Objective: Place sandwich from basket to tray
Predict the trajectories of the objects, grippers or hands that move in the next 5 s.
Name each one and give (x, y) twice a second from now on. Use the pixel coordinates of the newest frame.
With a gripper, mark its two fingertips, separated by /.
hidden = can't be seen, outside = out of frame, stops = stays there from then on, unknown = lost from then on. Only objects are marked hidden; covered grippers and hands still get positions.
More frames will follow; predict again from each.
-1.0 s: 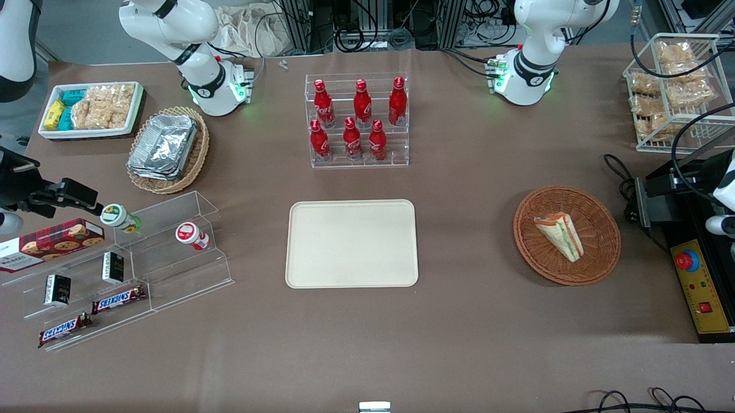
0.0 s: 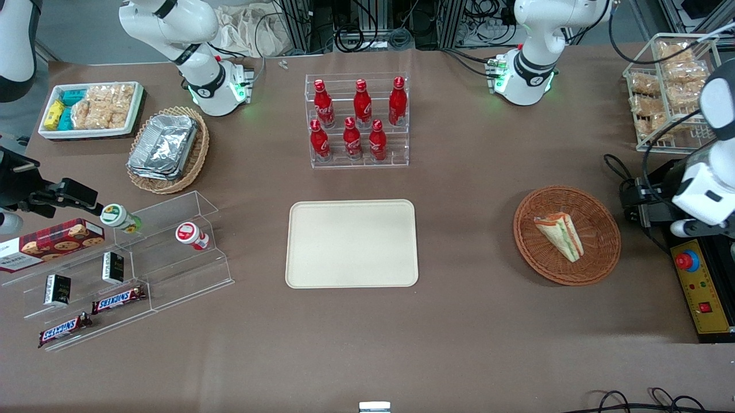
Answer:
wrapped triangular sandwich: (560, 235) (560, 235) (560, 235) (560, 235) (572, 227) (590, 215) (592, 197) (509, 199) hidden hidden hidden
gripper: (624, 205)/(666, 200) (588, 218)/(621, 207) (559, 236)/(586, 221) (551, 242)/(575, 227) (554, 242)/(568, 232) (581, 228)/(589, 222) (594, 200)/(600, 196) (504, 192)/(510, 190) (435, 206)/(440, 205) (402, 232)/(406, 231) (393, 238)/(402, 237)

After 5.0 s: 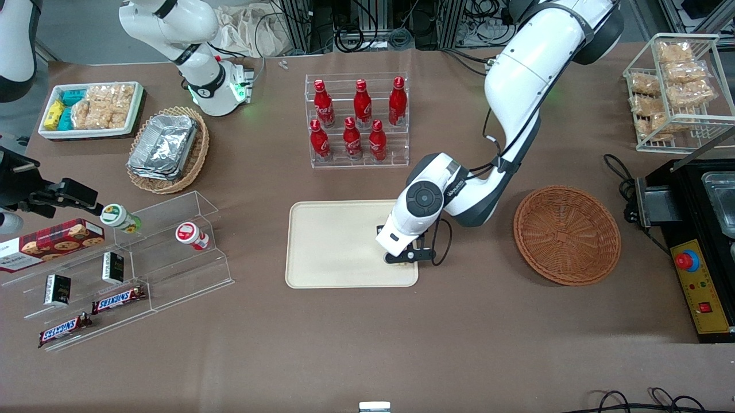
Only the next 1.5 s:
gripper: (394, 237)/(402, 237) (400, 236)/(429, 232) (483, 232)/(519, 227) (569, 207)/(612, 211)

